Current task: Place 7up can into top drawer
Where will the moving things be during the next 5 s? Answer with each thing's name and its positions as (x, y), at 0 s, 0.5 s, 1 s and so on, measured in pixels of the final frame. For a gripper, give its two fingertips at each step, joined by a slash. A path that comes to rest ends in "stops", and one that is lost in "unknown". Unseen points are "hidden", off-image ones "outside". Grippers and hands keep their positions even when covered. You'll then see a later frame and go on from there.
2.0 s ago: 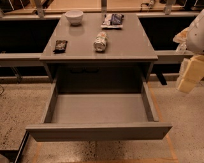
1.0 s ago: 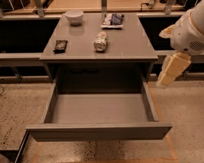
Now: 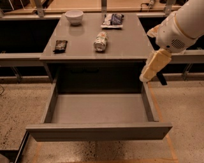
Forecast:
robot gripper: (143, 79)/(148, 33) (127, 67)/(136, 27) (119, 60)/(131, 23) (114, 57)/(130, 22) (108, 53)/(129, 21) (98, 51)/(119, 26) (94, 52)/(113, 30) (92, 52)/(111, 30) (89, 52)/(107, 32) (86, 49)/(103, 33) (84, 50)/(102, 35)

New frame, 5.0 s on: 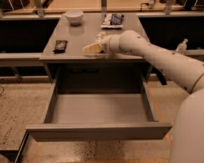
7up can: (101, 41) (99, 40) (97, 39) (97, 39) (102, 39) (103, 39) (103, 39) (103, 39) (98, 37) (91, 37) (89, 40)
robot gripper: (84, 50)/(102, 35) (86, 47)/(101, 35) (88, 44)/(101, 34) (91, 42)/(102, 35) (98, 43)/(105, 36) (99, 43)/(105, 37) (99, 43)/(106, 37) (99, 43)/(106, 37) (94, 42)/(101, 34) (88, 42)/(95, 33) (87, 46)/(94, 37)

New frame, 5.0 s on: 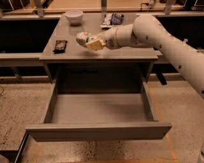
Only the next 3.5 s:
7up can: (89, 40) (92, 50) (100, 61) (107, 68) (106, 70) (104, 83) (104, 97) (106, 106)
robot gripper: (87, 46)/(94, 37) (92, 55)/(97, 45) (101, 65)/(104, 55) (107, 72)/(110, 63) (106, 74)/(109, 64) (105, 86)/(108, 77) (105, 100)/(107, 91) (106, 108)/(108, 99)

